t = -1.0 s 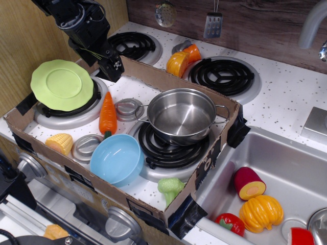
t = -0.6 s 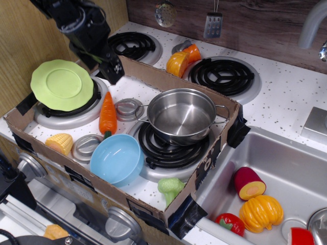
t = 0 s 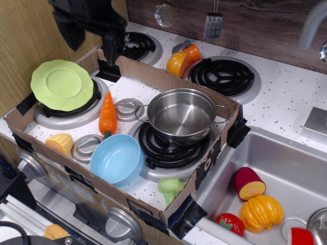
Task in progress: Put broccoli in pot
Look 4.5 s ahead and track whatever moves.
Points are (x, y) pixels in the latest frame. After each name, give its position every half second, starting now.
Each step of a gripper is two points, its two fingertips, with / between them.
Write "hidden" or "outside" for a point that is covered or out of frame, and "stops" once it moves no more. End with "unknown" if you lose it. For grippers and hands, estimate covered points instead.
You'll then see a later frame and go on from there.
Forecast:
green toy broccoli: (171, 190) (171, 190) (171, 190) (171, 190) (171, 190) (171, 190) (169, 191) (160, 179) (142, 121) (158, 96)
black robot gripper: (75, 50)/(111, 65) (101, 92)/(150, 87) (140, 137)/(182, 120) (145, 165)/(185, 144) (149, 194)/(187, 169) (156, 201)/(189, 174) (158, 202)/(185, 179) (152, 185)/(173, 172) (132, 126)/(157, 116) (147, 104)/(173, 94)

